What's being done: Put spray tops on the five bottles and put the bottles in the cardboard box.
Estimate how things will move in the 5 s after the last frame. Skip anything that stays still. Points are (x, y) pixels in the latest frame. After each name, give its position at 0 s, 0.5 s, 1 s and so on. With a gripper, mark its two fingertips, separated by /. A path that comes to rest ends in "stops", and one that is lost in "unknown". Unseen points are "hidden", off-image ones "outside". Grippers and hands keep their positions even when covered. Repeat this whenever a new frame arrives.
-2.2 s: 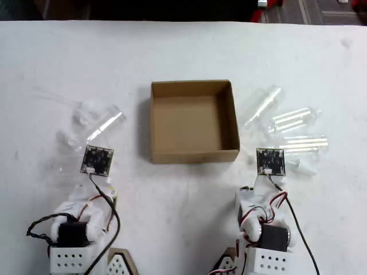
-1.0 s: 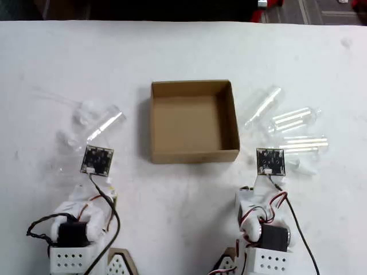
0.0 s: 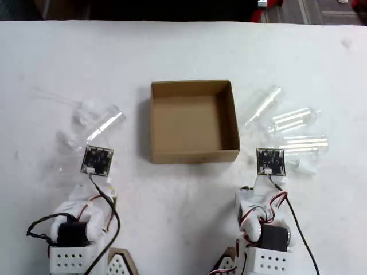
left gripper: (96, 170)/(101, 171) (96, 170)/(101, 171) (96, 170)/(101, 171) (96, 170)/(101, 171) (96, 170)/(101, 171) (96, 170)/(101, 171) (96, 170)/(101, 171) (96, 170)/(101, 171) (90, 166)/(94, 168) (73, 156)/(78, 158) (56, 146)/(62, 149)
right gripper: (261, 167)/(265, 167) (261, 167)/(265, 167) (261, 167)/(265, 167) (261, 167)/(265, 167) (262, 156)/(266, 156) (263, 137)/(267, 138) (255, 123)/(265, 122) (218, 117)/(237, 110) (182, 118)/(206, 104) (187, 122)/(211, 111) (192, 127)/(216, 117)

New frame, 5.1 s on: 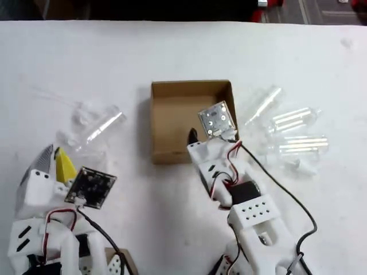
left gripper: (52, 144)/(59, 147) (15, 161)/(18, 150) (3, 168)/(8, 150) (8, 169)/(19, 150) (12, 171)/(31, 150) (25, 175)/(43, 151) (42, 182)/(53, 153) (47, 182)/(54, 158) (50, 181)/(61, 157) (48, 171)/(57, 148) (47, 166)/(61, 142)
right gripper: (193, 128)/(217, 118) (193, 128)/(217, 118) (191, 129)/(215, 119) (189, 131)/(212, 121) (186, 133)/(210, 122) stops

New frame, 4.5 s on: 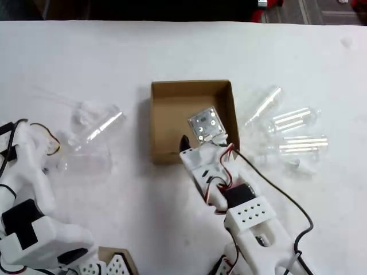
clear plastic bottle: (84, 163) (84, 163) (84, 163) (84, 164) (86, 168) (89, 172) (88, 178) (78, 187) (70, 171) (76, 155) (100, 139)
left gripper: (48, 171)/(57, 148) (47, 166)/(61, 142) (50, 169)/(65, 145) (56, 179)/(68, 155) (59, 182)/(70, 159) (60, 180)/(70, 164) (61, 178)/(69, 170) (59, 177)/(64, 172) (52, 151)/(59, 147) (65, 124)/(72, 121) (95, 97)/(104, 96)
right gripper: (184, 135)/(208, 124) (184, 135)/(208, 124) (184, 135)/(208, 124) (184, 135)/(208, 124) (184, 135)/(208, 124) (184, 135)/(208, 124) (184, 135)/(208, 124) (184, 135)/(208, 124) (184, 135)/(208, 124) (186, 133)/(210, 123) (204, 126)/(228, 119)

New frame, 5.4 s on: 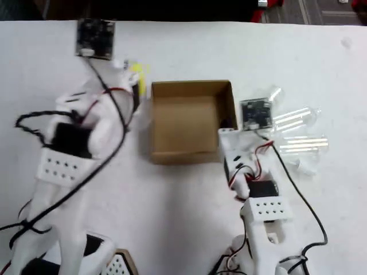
clear plastic bottle: (135, 109) (165, 96) (168, 97) (165, 96) stops
left gripper: (128, 62)/(139, 64) (178, 43)/(187, 43) (179, 58)/(190, 59) (171, 62)/(181, 61) (167, 61)/(177, 60) (163, 60)/(177, 60) (152, 54)/(170, 55) (129, 40)/(148, 41) (101, 33)/(120, 33) (35, 120)/(53, 117) (42, 158)/(61, 159)
right gripper: (225, 119)/(248, 116) (252, 105)/(272, 108) (252, 105)/(272, 108) (252, 105)/(272, 108) (252, 105)/(272, 108) (251, 106)/(271, 109) (250, 106)/(270, 110) (248, 106)/(268, 109) (247, 105)/(267, 108) stops

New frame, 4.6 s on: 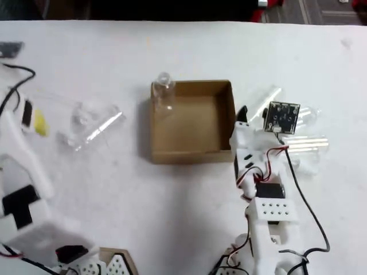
clear plastic bottle: (100, 128) (100, 128) (100, 128) (100, 128) (108, 136) (118, 145) (122, 148) (122, 147) stops
white spray top: (71, 142) (71, 142) (71, 142) (71, 142) (86, 140) (99, 137) (106, 135) stops
left gripper: (28, 139)/(46, 136) (46, 163)/(64, 164) (56, 146)/(75, 146) (66, 128)/(87, 127) (76, 139)/(96, 136) (87, 120)/(106, 125) (90, 147)/(109, 158) (93, 167)/(116, 184) (98, 166)/(115, 178) (100, 167)/(115, 181) (100, 166)/(109, 176)

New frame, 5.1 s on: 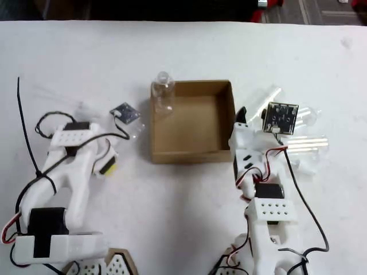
clear plastic bottle: (163, 95) (163, 95) (163, 95) (163, 95) (163, 95) (167, 95) (175, 96) (182, 102) stops
clear plastic bottle: (120, 144) (137, 148) (153, 152) (170, 156) (176, 155) (179, 146) (178, 126) (183, 119) (185, 118) stops
left gripper: (100, 166)/(108, 174) (114, 167)/(121, 174) (128, 167)/(135, 174) (142, 167)/(149, 174) (146, 167)/(152, 173) (149, 158)/(156, 165) (150, 139)/(158, 146) (114, 122)/(124, 129) (98, 122)/(111, 126) (96, 125)/(111, 128) (99, 127)/(114, 129)
right gripper: (245, 106)/(265, 109) (228, 114)/(243, 116) (212, 123)/(222, 123) (196, 131)/(200, 129) (197, 129)/(202, 127) (203, 127)/(208, 126) (215, 126)/(219, 126) (218, 123)/(222, 123) (205, 118)/(213, 114) (211, 96)/(222, 98) (213, 93)/(226, 101)

